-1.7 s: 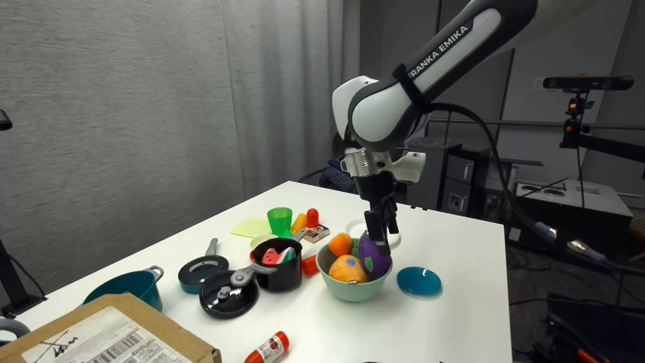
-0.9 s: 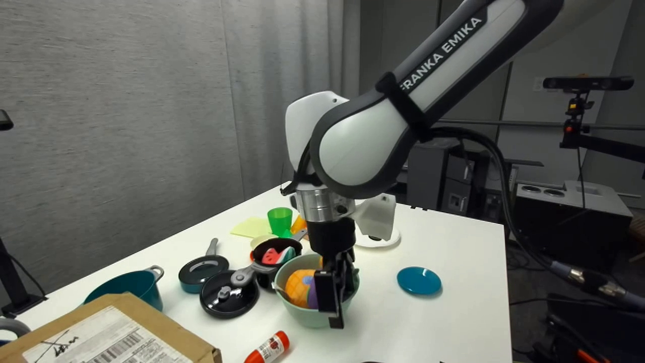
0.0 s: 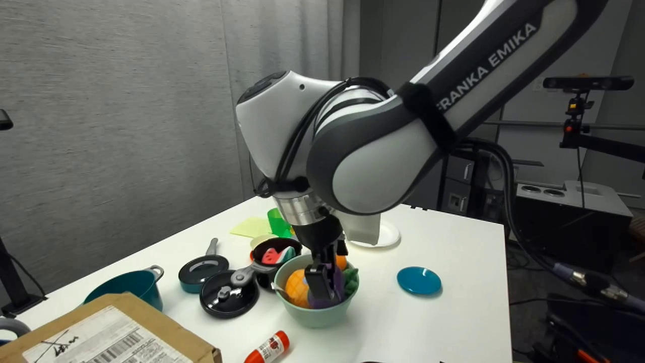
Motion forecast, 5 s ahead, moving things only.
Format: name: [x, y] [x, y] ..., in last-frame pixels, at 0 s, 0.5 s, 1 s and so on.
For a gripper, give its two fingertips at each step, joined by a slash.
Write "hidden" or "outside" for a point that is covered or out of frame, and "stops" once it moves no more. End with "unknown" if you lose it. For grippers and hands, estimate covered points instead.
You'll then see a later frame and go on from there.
purple plush fruit: [326, 288] [327, 287] [328, 274] [330, 244] [342, 215] [363, 203] [372, 198] [372, 202] [374, 203] [375, 212] [376, 227]
plush orange half: [334, 263] [333, 261] [327, 258] [322, 258] stops
plush pineapple: [316, 286] [316, 284] [317, 277] [323, 278] [329, 281] stops
gripper: [342, 255]/[334, 297] [331, 263]/[323, 303] [331, 267]/[326, 284] [331, 230]/[328, 236] [342, 214]/[339, 218] [373, 196]/[368, 199] [376, 195]/[371, 198] [376, 199]/[371, 202] [377, 203]/[371, 205] [384, 200]/[377, 202] [393, 202]/[374, 212]

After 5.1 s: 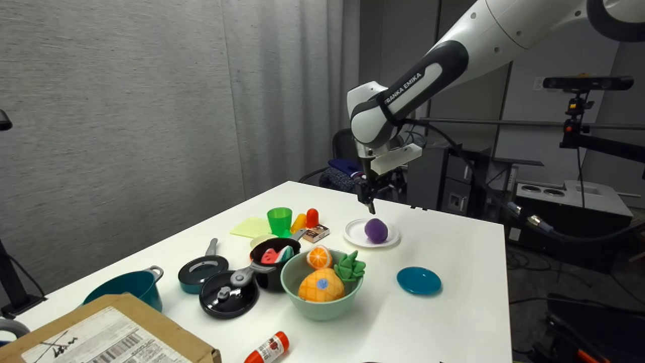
gripper: [397, 201]/[375, 213] [396, 190]/[379, 204] [399, 187]/[387, 197] [400, 188]/[388, 198] [400, 188]/[388, 198] [395, 195]/[382, 203] [364, 225]/[349, 237] [357, 234]/[341, 249] [338, 235]/[319, 250] [336, 245]/[318, 261] [327, 251]/[319, 257]

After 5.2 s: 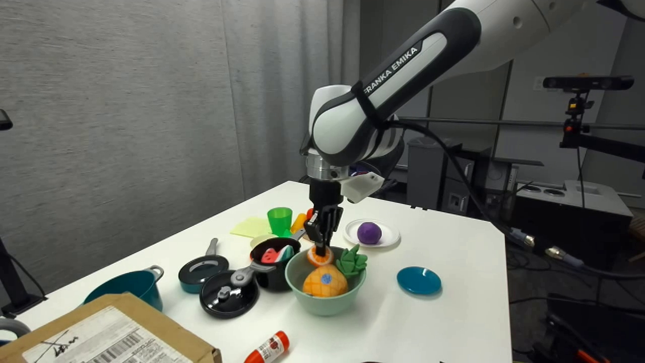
purple plush fruit: [370, 233] [370, 233] [370, 233] [371, 233] [373, 234] [376, 234] [382, 235] [386, 235] stops
plush orange half: [321, 255] [332, 212] [350, 197] [358, 199] [360, 212] [361, 224] [368, 226] stops
white plate: [372, 234] [372, 234] [372, 234] [373, 234] [376, 234] [379, 234] [385, 235] stops
gripper: [325, 251]/[322, 255] [334, 213]/[332, 214] [359, 177]/[357, 178] [366, 221]/[363, 222] [359, 224]/[356, 224] [364, 222]/[361, 222] [372, 223]/[369, 223] [378, 224]/[367, 224] [361, 215]/[334, 216] [320, 219]/[287, 222] [334, 240]/[303, 251]

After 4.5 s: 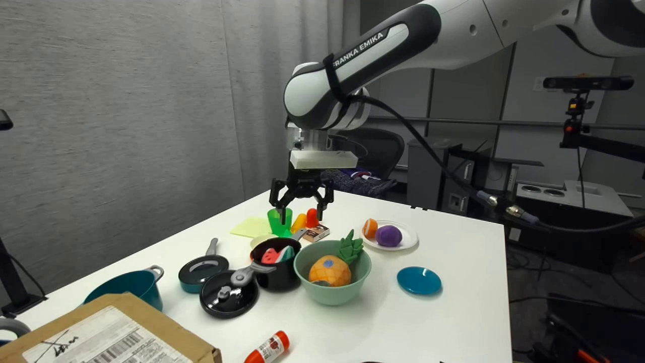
plush pineapple: [334, 267] [334, 268] [334, 268] [334, 269] [331, 267] [328, 247] [326, 218] [340, 178] [374, 183] [391, 204] [387, 220]
gripper: [319, 220]/[286, 223] [337, 241]/[307, 252] [354, 246]/[332, 264] [345, 259]/[325, 278] [340, 254]/[322, 274] [338, 254]/[330, 265] [330, 227]/[328, 229] [343, 171]/[341, 172] [376, 173]/[374, 174] [393, 199]/[390, 200] [386, 215]/[383, 216]

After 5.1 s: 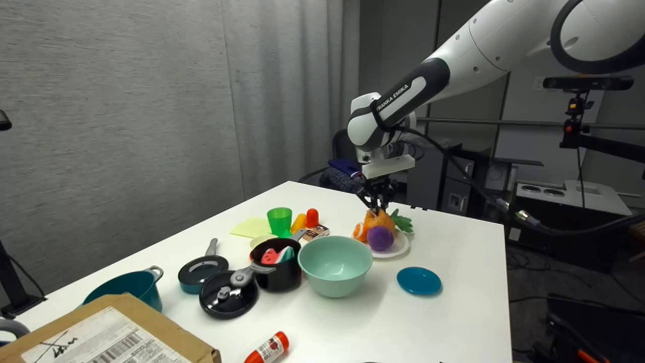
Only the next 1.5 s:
gripper: [385, 217]/[380, 218] [386, 216]/[365, 222] [376, 210]/[349, 217] [340, 193]/[314, 200]

